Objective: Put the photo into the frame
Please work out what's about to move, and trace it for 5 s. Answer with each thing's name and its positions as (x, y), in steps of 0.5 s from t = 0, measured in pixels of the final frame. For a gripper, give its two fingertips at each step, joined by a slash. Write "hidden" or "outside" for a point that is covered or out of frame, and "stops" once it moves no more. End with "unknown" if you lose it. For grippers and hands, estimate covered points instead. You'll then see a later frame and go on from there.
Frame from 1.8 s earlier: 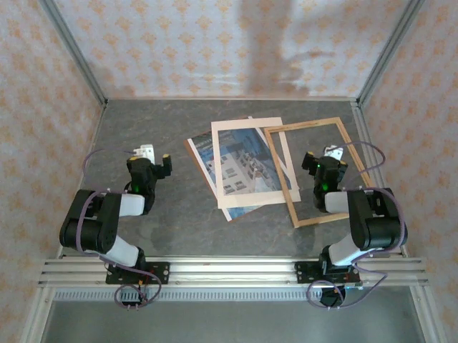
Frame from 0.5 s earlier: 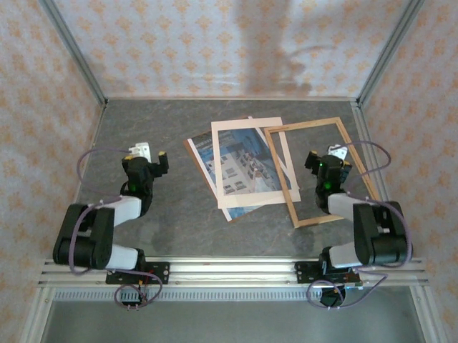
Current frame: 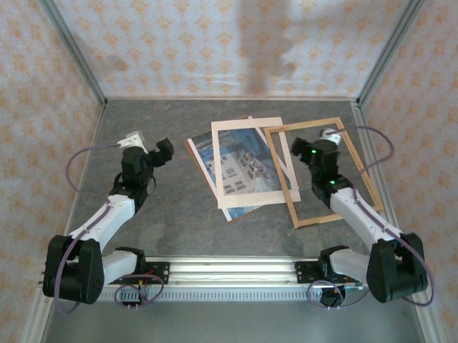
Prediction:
wooden picture frame: (320, 170) (312, 171) (305, 172) (297, 173) (297, 173) (297, 173) (297, 173) (296, 173) (303, 173) (314, 173) (325, 172)
white mat border: (253, 161) (241, 161) (229, 161) (217, 161) stops
clear plastic sheet: (244, 164) (239, 163) (235, 163) (230, 163) stops
robot's left gripper: (143, 149)/(165, 140) (196, 161)/(216, 158) (178, 161)/(199, 156) (151, 168)/(170, 157) (174, 168)/(193, 161) (174, 168)/(194, 161) (174, 168)/(194, 161) (174, 168)/(194, 161) (175, 168)/(195, 161) stops
robot's right gripper: (302, 139)/(326, 148) (247, 164)/(265, 164) (235, 168)/(250, 168) (195, 177)/(210, 174) (248, 160)/(262, 158) (252, 169)/(261, 167) (250, 170)/(260, 168) (250, 172)/(258, 170) (252, 173)/(256, 172) (272, 163)/(276, 162) (286, 160)/(291, 160)

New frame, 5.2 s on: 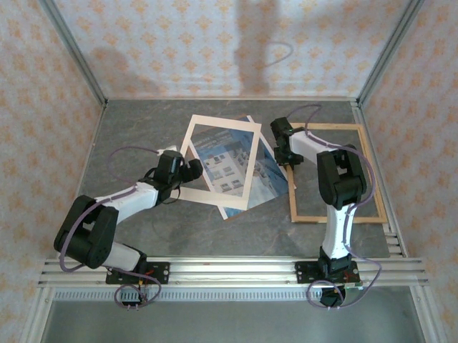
wooden picture frame: (330, 172) (330, 172) (330, 172) (330, 172) (330, 172) (330, 172) (330, 172) (330, 172) (326, 174) (282, 176) (282, 176)
white mat border: (217, 161) (217, 161) (216, 161) (216, 161) (175, 172) (162, 176) (155, 175) stops
blue and white photo: (239, 164) (239, 164) (238, 165) (237, 165) (198, 176) (185, 178) (176, 179) stops
brown backing board: (238, 164) (237, 164) (237, 165) (236, 165) (197, 176) (185, 178) (175, 179) stops
clear plastic sheet: (230, 163) (230, 163) (230, 163) (229, 164) (188, 174) (176, 177) (168, 177) stops
robot's left gripper: (177, 171)/(197, 165) (178, 168)/(198, 162) (177, 167)/(197, 161) (176, 167)/(197, 161) (175, 169)/(196, 162) (168, 173)/(188, 165) (162, 172)/(181, 162) (162, 167)/(181, 157) (162, 168)/(181, 158) (162, 168)/(181, 159) (155, 168)/(174, 158)
robot's right gripper: (286, 162)/(293, 161) (269, 150)/(286, 150) (257, 149)/(277, 150) (255, 153)/(274, 156) (220, 158)/(237, 164) (229, 173)/(244, 176) (212, 183)/(224, 185) (275, 156)/(294, 161) (269, 170)/(286, 173) (230, 173)/(245, 172) (198, 168)/(211, 168)

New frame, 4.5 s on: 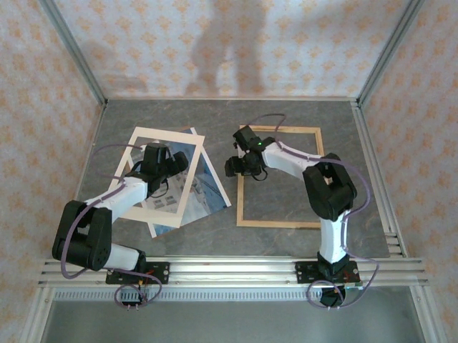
clear plastic sheet: (168, 177) (168, 177) (168, 177) (168, 177) (168, 177) (179, 174) (200, 168) (252, 167) (262, 168) (267, 169) (269, 171)
robot's left gripper: (162, 168)/(181, 159) (155, 168)/(174, 158) (138, 160)/(154, 147) (140, 165)/(155, 151) (142, 163)/(155, 149) (142, 163)/(155, 149) (146, 164)/(159, 150) (169, 158)/(186, 149) (181, 159)/(199, 152) (187, 159)/(206, 153) (189, 159)/(208, 153)
robot's right gripper: (230, 173)/(245, 172) (198, 167)/(212, 168) (196, 146)/(210, 149) (192, 142)/(205, 146) (193, 141)/(203, 146) (196, 145)/(200, 147) (208, 143)/(208, 143) (273, 136)/(273, 136) (292, 137)/(292, 137) (295, 139)/(296, 139) (295, 143)/(295, 143)

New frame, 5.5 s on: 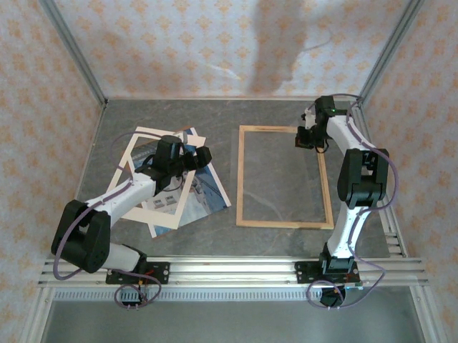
clear plastic sheet: (272, 171) (273, 171) (275, 172) (277, 172) (278, 173) stops
robot's left gripper: (189, 159)/(208, 153) (189, 159)/(208, 153) (189, 160)/(208, 154) (189, 160)/(208, 154) (189, 160)/(208, 154) (190, 161)/(209, 155) (191, 161)/(210, 156) (191, 161)/(210, 156) (191, 162)/(210, 157) (203, 165)/(221, 162) (216, 168)/(234, 168)
robot's right gripper: (297, 146)/(297, 146) (297, 144)/(297, 144) (299, 143)/(299, 143) (300, 143)/(301, 143) (305, 147)/(305, 147) (307, 147)/(307, 147) stops

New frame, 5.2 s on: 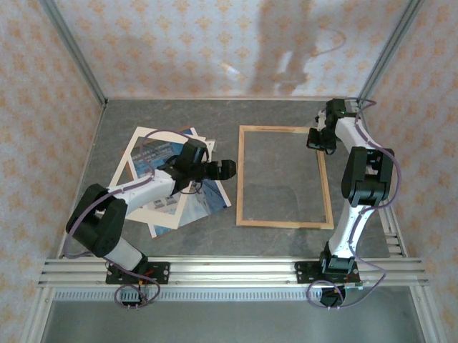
robot's left gripper: (216, 168)/(235, 168) (217, 167)/(235, 167) (217, 167)/(235, 167) (217, 167)/(235, 167) (217, 167)/(236, 167) (217, 166)/(236, 167) (216, 166)/(235, 166) (189, 159)/(211, 157) (178, 164)/(200, 160) stops
robot's right gripper: (311, 147)/(311, 147) (311, 148)/(311, 148) (312, 148)/(312, 148) (312, 148)/(312, 148) (311, 150)/(312, 151) (308, 149)/(317, 152) (310, 147)/(323, 152) (279, 152)/(297, 154) (299, 188)/(323, 197) (293, 204)/(315, 216) (293, 202)/(315, 213)

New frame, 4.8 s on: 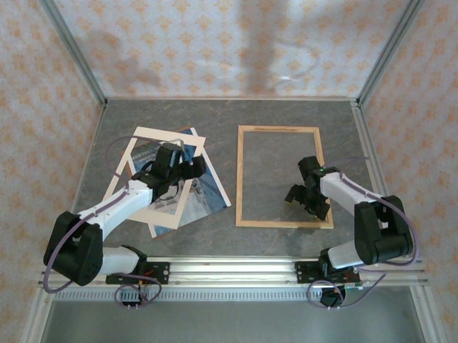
robot's left gripper: (179, 167)/(201, 163) (179, 167)/(201, 163) (180, 168)/(202, 163) (180, 168)/(202, 163) (180, 169)/(202, 165) (180, 169)/(202, 164) (180, 170)/(202, 165) (180, 170)/(202, 165) (165, 169)/(187, 162) (136, 173)/(153, 159) (124, 154)/(141, 139)
robot's right gripper: (293, 203)/(315, 215) (297, 197)/(321, 208) (296, 206)/(319, 217) (295, 207)/(318, 218) (294, 195)/(317, 205) (305, 199)/(329, 212) (304, 203)/(326, 217) (304, 203)/(326, 217) (271, 177)/(295, 183) (200, 160)/(220, 162) (194, 143)/(210, 146)

